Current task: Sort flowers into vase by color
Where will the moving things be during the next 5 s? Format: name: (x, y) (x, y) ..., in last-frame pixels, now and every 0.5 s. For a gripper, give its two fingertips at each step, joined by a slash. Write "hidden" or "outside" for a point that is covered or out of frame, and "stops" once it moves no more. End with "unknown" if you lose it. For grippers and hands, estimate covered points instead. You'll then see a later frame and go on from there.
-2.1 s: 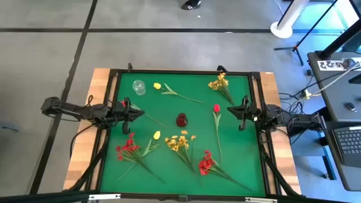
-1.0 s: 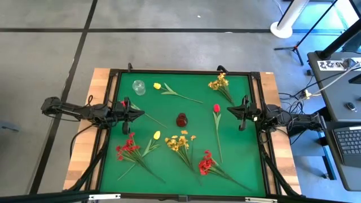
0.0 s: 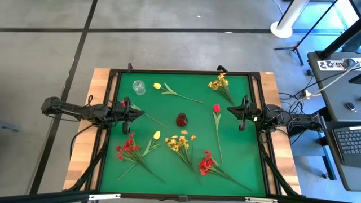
robot's right gripper: (227, 109)/(227, 109) (227, 109)/(227, 109) (227, 109)/(227, 109) (227, 109)/(227, 109) (229, 107)/(230, 106) (234, 91)/(234, 90) (231, 87)/(231, 87) (227, 87)/(227, 87) (228, 87)/(229, 87) (224, 97)/(228, 95) (222, 97)/(228, 93)

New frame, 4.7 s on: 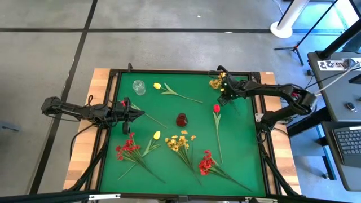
yellow flower bunch: (223, 90) (224, 90) (224, 90) (223, 90) (222, 90) (213, 92) (204, 94) (196, 96) (190, 95) (184, 95) (185, 96)
robot's right gripper: (223, 96)/(228, 93) (223, 97)/(229, 93) (224, 92)/(229, 88) (225, 98)/(230, 94) (226, 97)/(229, 95) (219, 86)/(219, 85) (202, 97)/(202, 97) (189, 104)/(189, 104) (180, 105)/(180, 104) (179, 105)/(180, 101) (177, 111)/(181, 100)

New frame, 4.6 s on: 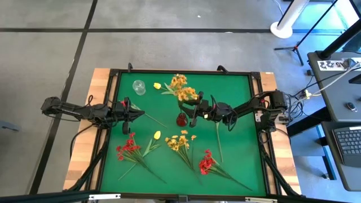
yellow flower bunch: (183, 95) (185, 96) (188, 98) stops
yellow tulip: (174, 92) (174, 92) (174, 92) (174, 92) (174, 92) (174, 92) (174, 92) (174, 92) (175, 88) (178, 78) (182, 68)
robot's right gripper: (179, 106)/(181, 100) (178, 111)/(182, 100) (185, 117)/(188, 106) (198, 119)/(201, 108) (205, 103)/(211, 93) (208, 80)/(216, 73) (187, 92)/(191, 83) (187, 99)/(192, 90) (193, 100)/(196, 95) (201, 101)/(201, 101) (203, 88)/(203, 87)

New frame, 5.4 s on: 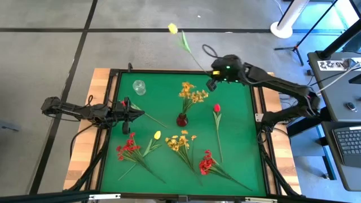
yellow tulip: (187, 47) (198, 64) (199, 79) (192, 87) (188, 88) (185, 90) (185, 90) (184, 91) (182, 91) (183, 89) (183, 88)
robot's left gripper: (144, 113)/(144, 113) (144, 113)/(144, 113) (144, 113)/(144, 113) (144, 113)/(144, 113) (144, 113)/(144, 113) (137, 117)/(137, 117) (158, 114)/(158, 114) (179, 110)/(179, 113) (184, 106)/(184, 113) (184, 104)/(184, 111) (187, 104)/(188, 111)
robot's right gripper: (206, 73)/(206, 73) (199, 90)/(199, 90) (197, 109)/(197, 109) (190, 113)/(190, 113) (188, 115)/(188, 115) stops

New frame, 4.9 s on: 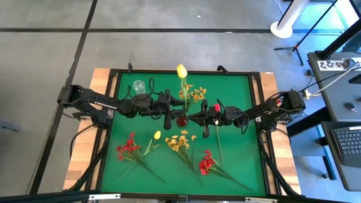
yellow tulip: (183, 87) (184, 91) (185, 94) (187, 97) (190, 98) (194, 100) stops
robot's left gripper: (187, 104)/(187, 111) (187, 108)/(187, 110) (186, 111)/(186, 111) (183, 106)/(183, 106) (185, 111)/(185, 111) (182, 112)/(184, 116) (165, 107)/(168, 114) (150, 111)/(153, 117) (160, 120)/(162, 126) (162, 117)/(163, 124) (162, 117)/(164, 123)
robot's right gripper: (187, 117)/(187, 117) (187, 117)/(187, 117) (187, 120)/(187, 116) (192, 121)/(192, 112) (193, 120)/(193, 112) (193, 120)/(193, 112) (196, 121)/(196, 113) (212, 123)/(216, 118) (217, 123)/(223, 120) (211, 124)/(216, 120) (217, 123)/(217, 123)

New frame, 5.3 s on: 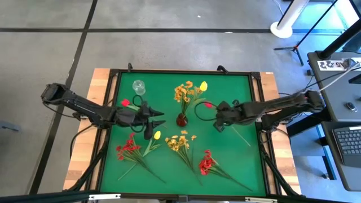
red tulip: (225, 121) (209, 115) (192, 115) (185, 114) (174, 108) (163, 102) (141, 73) (134, 65) (132, 64) (133, 68) (134, 74)
robot's left gripper: (164, 115)/(165, 121) (164, 115)/(164, 123) (180, 119)/(179, 128) (188, 115)/(187, 123) (187, 117)/(187, 117) (169, 104)/(169, 104) (140, 73)/(140, 73) (136, 67)/(136, 67) (133, 65)/(133, 65) (134, 69)/(134, 69) (132, 75)/(137, 78)
robot's right gripper: (220, 115)/(220, 115) (207, 113)/(207, 113) (190, 115)/(190, 114) (184, 114)/(184, 114) (183, 115)/(183, 114) (191, 120)/(190, 109) (196, 119)/(195, 107) stops

